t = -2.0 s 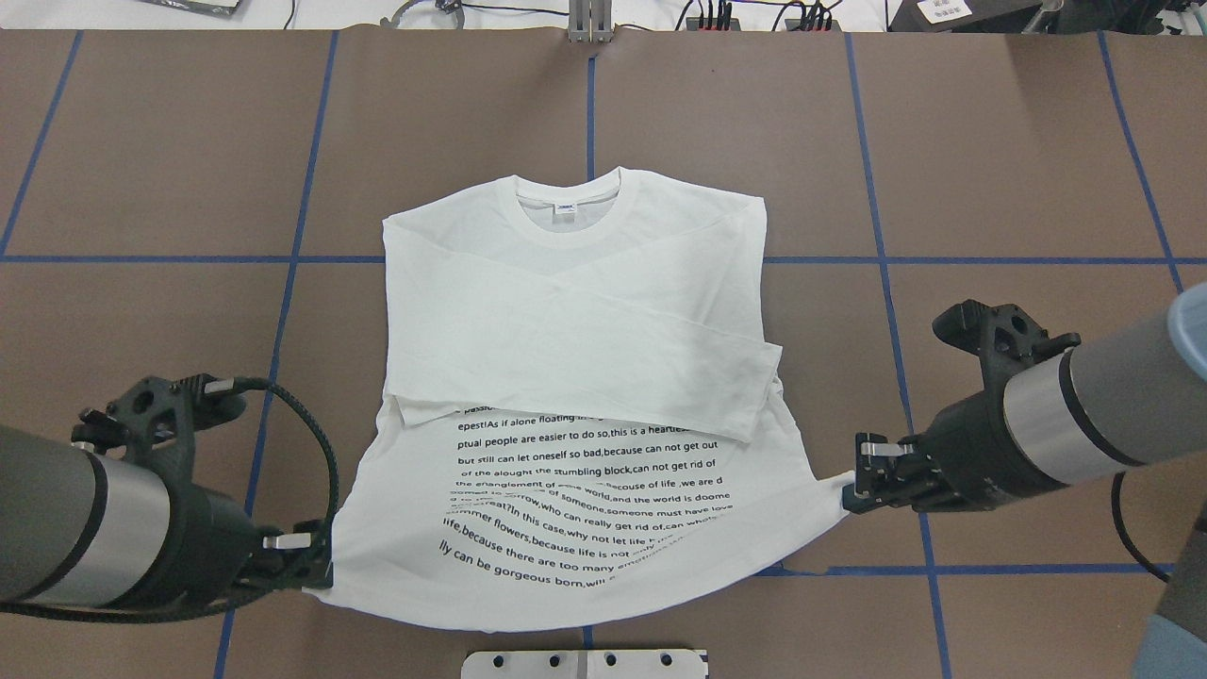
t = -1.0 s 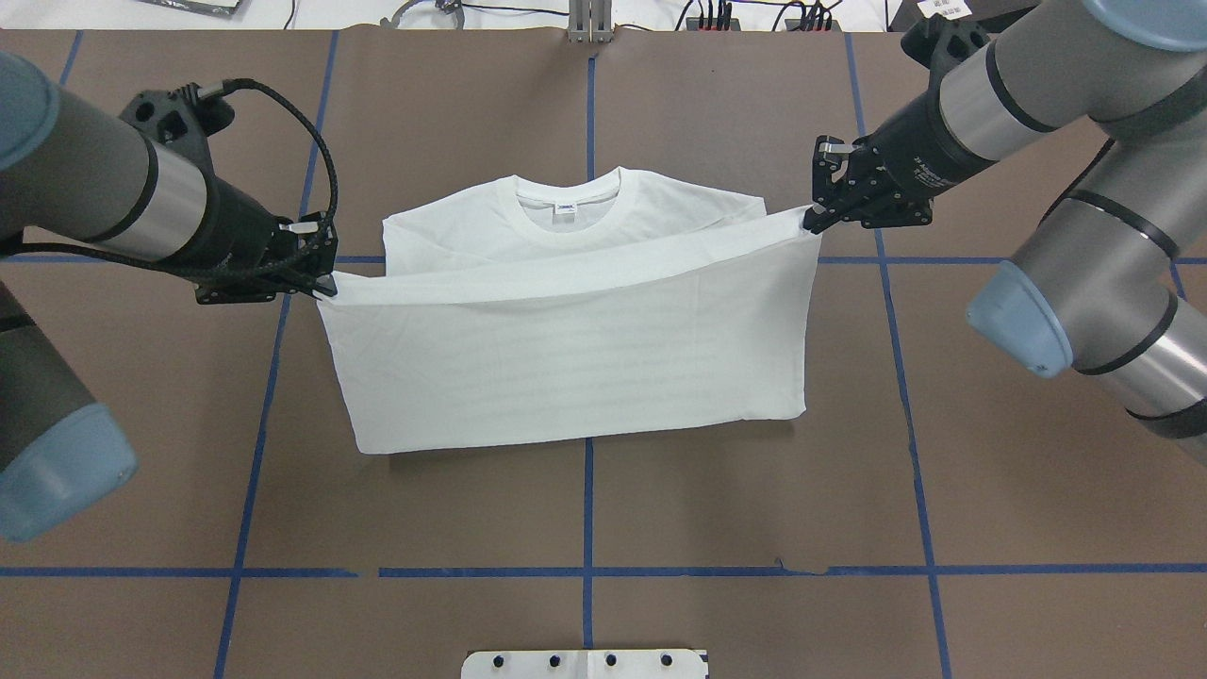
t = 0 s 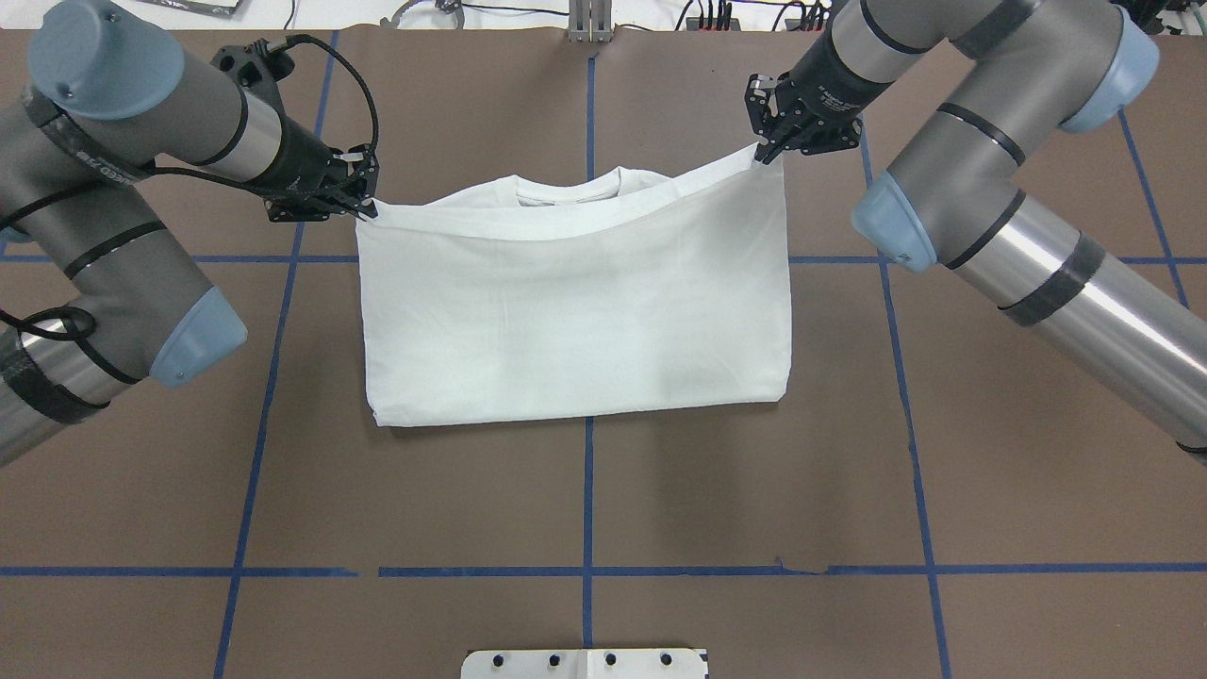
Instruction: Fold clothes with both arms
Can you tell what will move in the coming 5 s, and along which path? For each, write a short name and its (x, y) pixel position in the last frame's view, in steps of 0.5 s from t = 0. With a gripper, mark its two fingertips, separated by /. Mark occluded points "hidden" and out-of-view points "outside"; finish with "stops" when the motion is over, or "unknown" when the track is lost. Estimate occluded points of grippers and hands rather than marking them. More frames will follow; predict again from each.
robot's left gripper: (369, 209)/(372, 208) (375, 201)/(378, 200) (368, 196)/(371, 195) (374, 192)/(376, 191) (381, 189)/(385, 187) (358, 192)/(398, 171) (341, 190)/(402, 160) (341, 181)/(402, 149) stops
robot's right gripper: (758, 154)/(760, 155) (768, 160)/(770, 160) (770, 163)/(772, 163) (753, 164)/(755, 164) (741, 167)/(745, 169) (723, 162)/(774, 176) (739, 232)/(806, 246) (749, 342)/(816, 348) (742, 374)/(803, 377) (748, 379)/(781, 381) (767, 375)/(771, 376)

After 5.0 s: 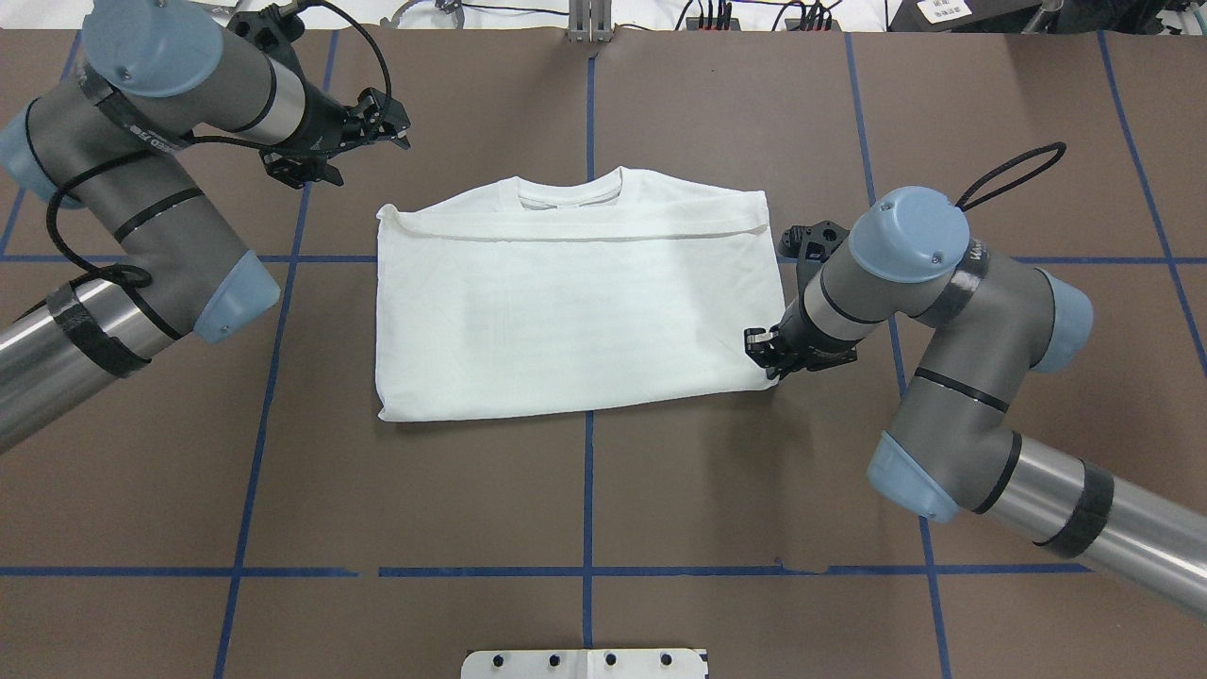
white T-shirt: (579, 300) (642, 335) (714, 411) (749, 493) (762, 522) (762, 522) (762, 522) (762, 522) (762, 522) (761, 511) (706, 462)
robot's left gripper: (341, 176)/(402, 144) (343, 174)/(404, 142) (342, 169)/(404, 135) (335, 173)/(397, 139) (358, 196)/(420, 164) (425, 317)/(494, 284) (500, 485)/(566, 448) (516, 514)/(575, 479) (536, 507)/(575, 483) (550, 457)/(552, 456) (504, 347)/(506, 346)
robot's right gripper: (771, 375)/(775, 375) (857, 412)/(861, 412) (891, 571)/(895, 571) outside outside (745, 508)/(825, 525) (770, 380)/(846, 408) (770, 371)/(846, 400) (772, 369)/(848, 399) (774, 363)/(850, 392) (764, 344)/(839, 373)

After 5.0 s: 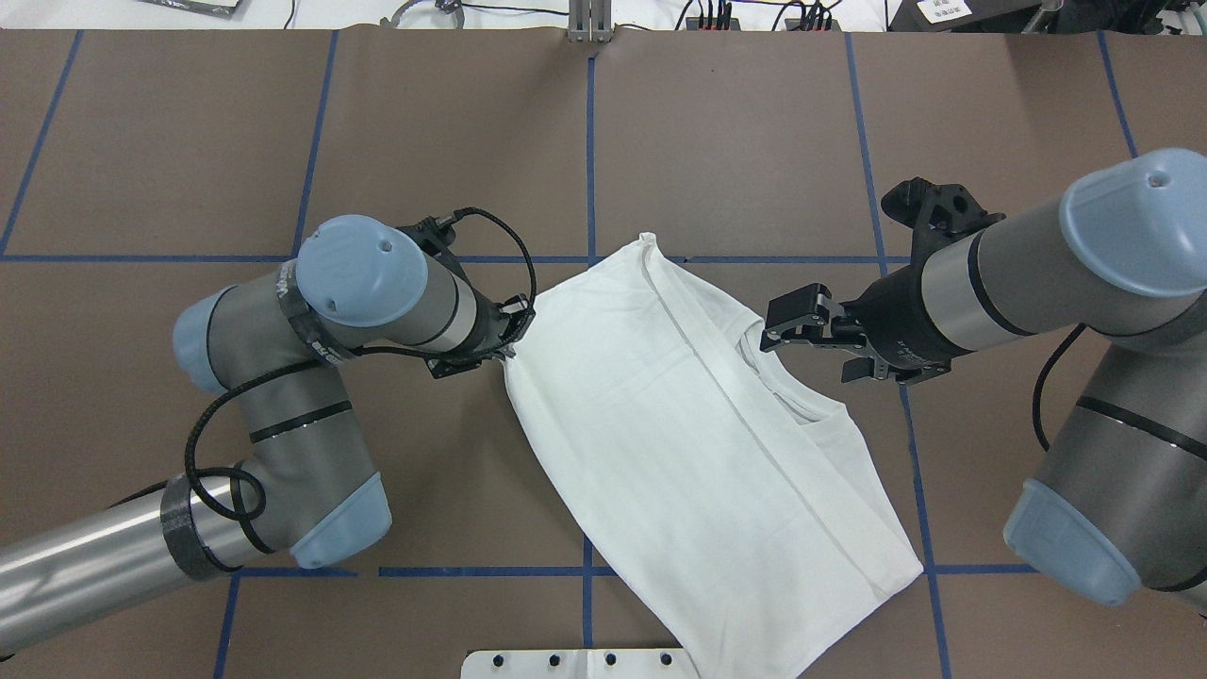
white T-shirt: (702, 458) (643, 381) (620, 339) (605, 310) stops
robot's left gripper: (501, 339)/(502, 339) (480, 230)/(480, 230) (500, 157)/(501, 157) (509, 140)/(510, 139) (478, 134)/(522, 119) (441, 148)/(501, 129) (396, 193)/(462, 174) (349, 237)/(418, 218) (346, 244)/(414, 225) (350, 249)/(417, 231) (352, 253)/(420, 236)
robot's right gripper: (764, 343)/(839, 372) (756, 336)/(829, 364) (752, 332)/(826, 361) (752, 331)/(825, 360) (752, 326)/(826, 353) (749, 329)/(824, 342) (696, 331)/(770, 325) (663, 321)/(731, 305) (645, 333)/(710, 314) (651, 342)/(715, 323) (660, 347)/(724, 327)

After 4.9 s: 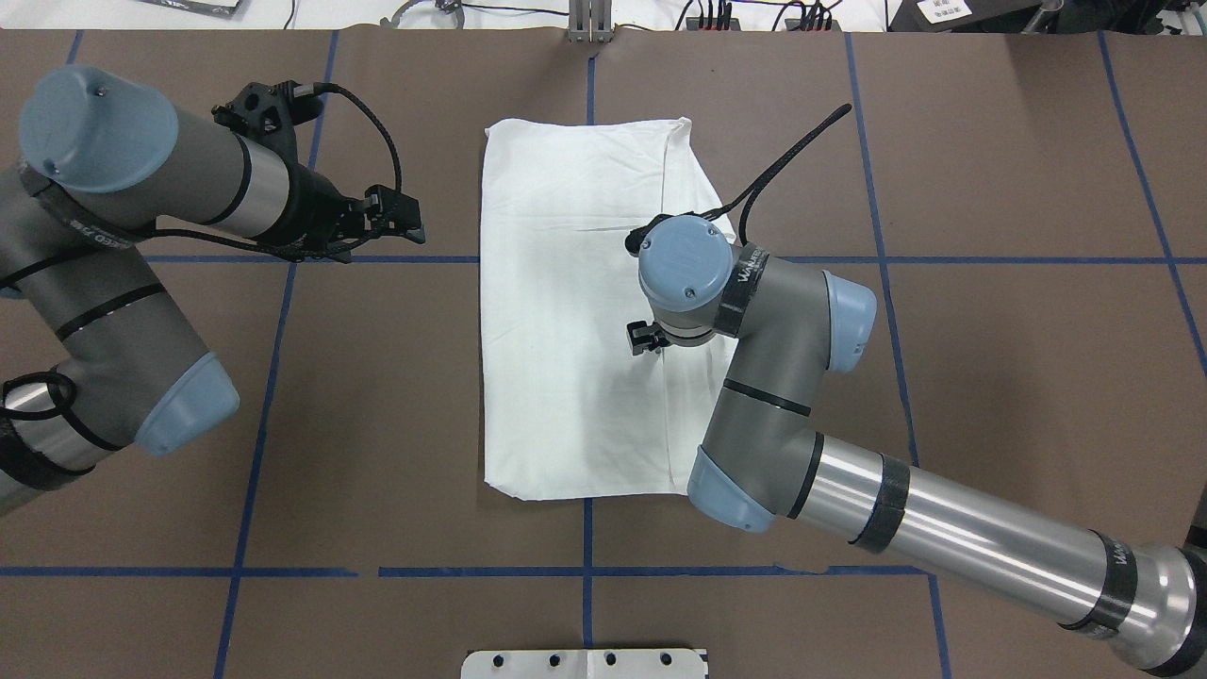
robot's right gripper: (659, 346)/(722, 326) (668, 346)/(726, 328) (682, 342)/(731, 325) (699, 342)/(750, 323) (701, 342)/(752, 323) (694, 341)/(749, 320) (692, 338)/(748, 317) (681, 335)/(739, 313) (689, 326)/(747, 305) (738, 320)/(797, 297) (774, 313)/(835, 286)

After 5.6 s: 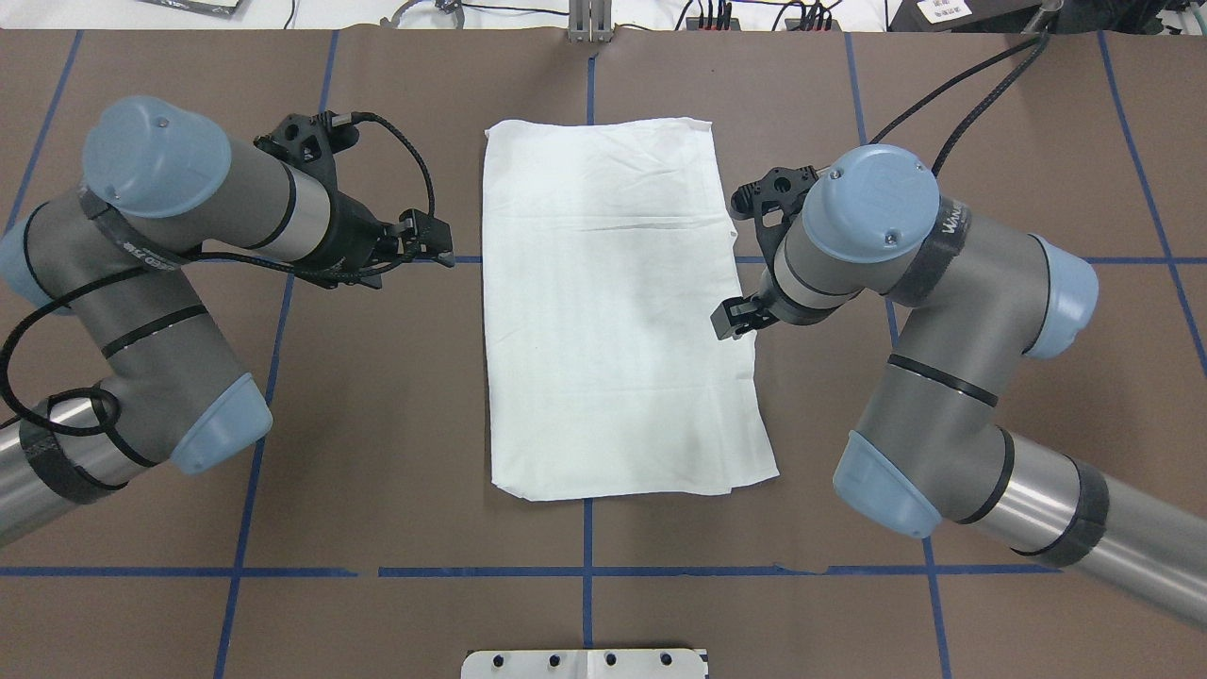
robot's left gripper: (382, 278)/(449, 258) (424, 374)/(490, 347) (465, 499)/(533, 462) (476, 502)/(539, 467) (478, 496)/(533, 465) (486, 494)/(539, 464) (500, 484)/(529, 467) (516, 468)/(518, 467) stops
robot's right gripper: (736, 331)/(807, 309) (718, 360)/(795, 351) (709, 360)/(787, 355) (703, 356)/(781, 351) (703, 355)/(781, 350) (704, 354)/(782, 349) (704, 354)/(782, 350) (704, 355)/(783, 351) (675, 407)/(754, 415) (673, 449)/(745, 475) (681, 459)/(749, 492)

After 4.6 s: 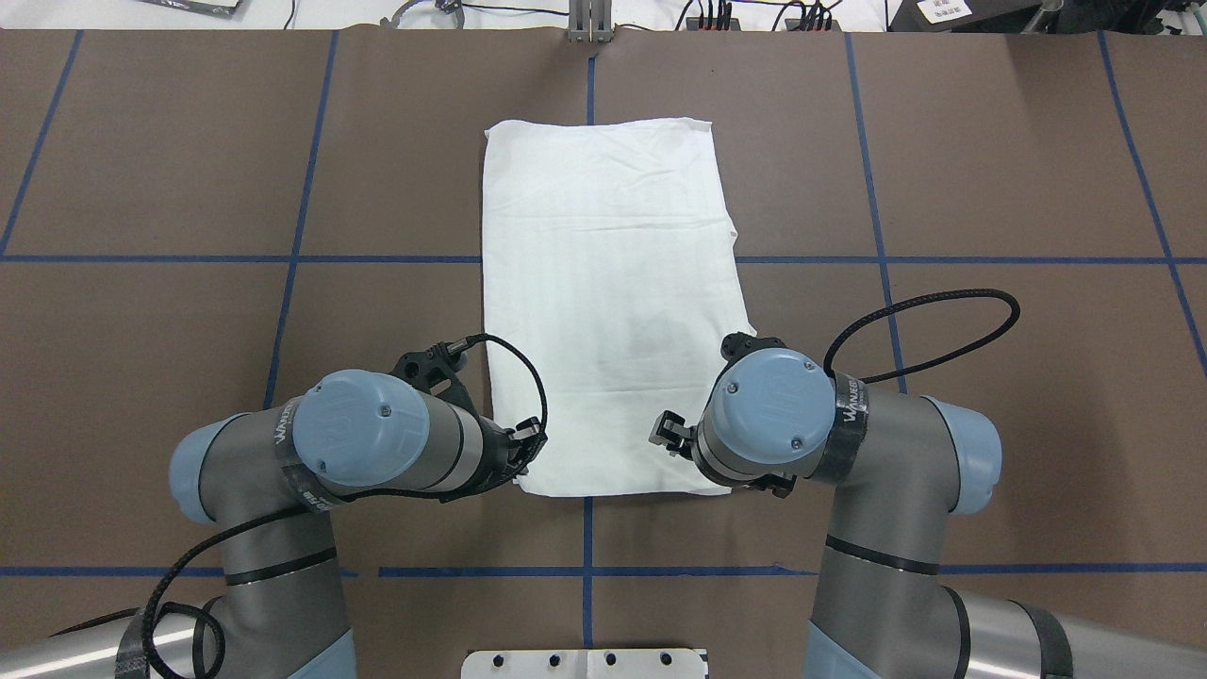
white T-shirt: (617, 313) (617, 313) (617, 313) (617, 313) (616, 311) (615, 309) (617, 311) (616, 313) (613, 348) (606, 410) (595, 455)
robot's left gripper: (518, 466)/(520, 464) (520, 463)/(522, 461) (522, 461)/(524, 460) (523, 461)/(525, 459) (521, 457)/(524, 456) (521, 455)/(523, 453) (521, 454)/(523, 453) (520, 454)/(523, 453) (512, 469)/(515, 467) (500, 553)/(503, 551) (472, 590)/(475, 589)
robot's right gripper: (676, 450)/(747, 479) (681, 463)/(749, 495) (680, 467)/(747, 499) (677, 472)/(743, 503) (679, 475)/(734, 501) (683, 478)/(727, 499) (691, 485)/(704, 491) (688, 487)/(689, 487) (677, 510)/(678, 510) (666, 608)/(668, 608) (673, 601)/(675, 601)

